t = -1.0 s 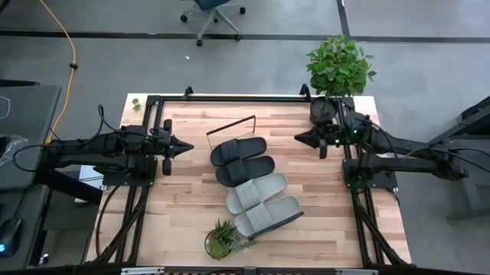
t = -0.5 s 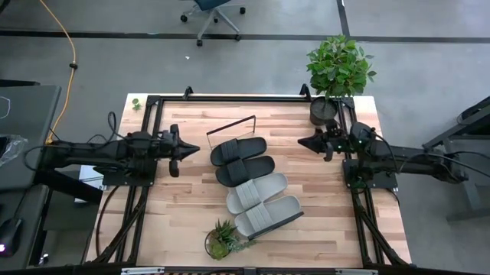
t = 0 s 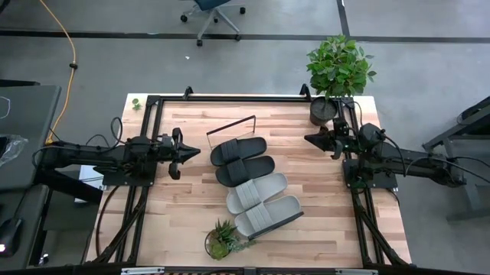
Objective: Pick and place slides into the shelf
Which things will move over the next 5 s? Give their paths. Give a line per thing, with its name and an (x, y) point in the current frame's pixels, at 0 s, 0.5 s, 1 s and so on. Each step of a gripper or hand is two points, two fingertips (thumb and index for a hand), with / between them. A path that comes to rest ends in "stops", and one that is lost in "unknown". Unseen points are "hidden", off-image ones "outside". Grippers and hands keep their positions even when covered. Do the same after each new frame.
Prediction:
robot's left gripper: (201, 151)/(201, 151) (201, 156)/(201, 156) (201, 162)/(201, 162) (200, 168)/(200, 168) stops

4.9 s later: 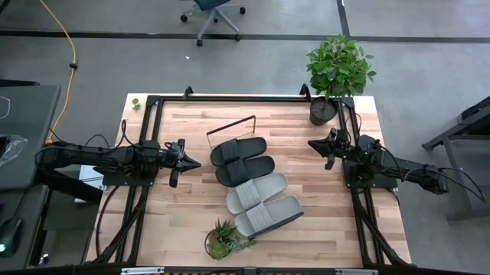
human hand: outside outside outside outside outside outside outside (0, 258)/(5, 244) (0, 246)/(3, 228) stops
robot's left gripper: (201, 166)/(201, 166) (198, 165)/(198, 165) (193, 150)/(193, 150) (193, 152)/(193, 152) (193, 161)/(193, 161) stops

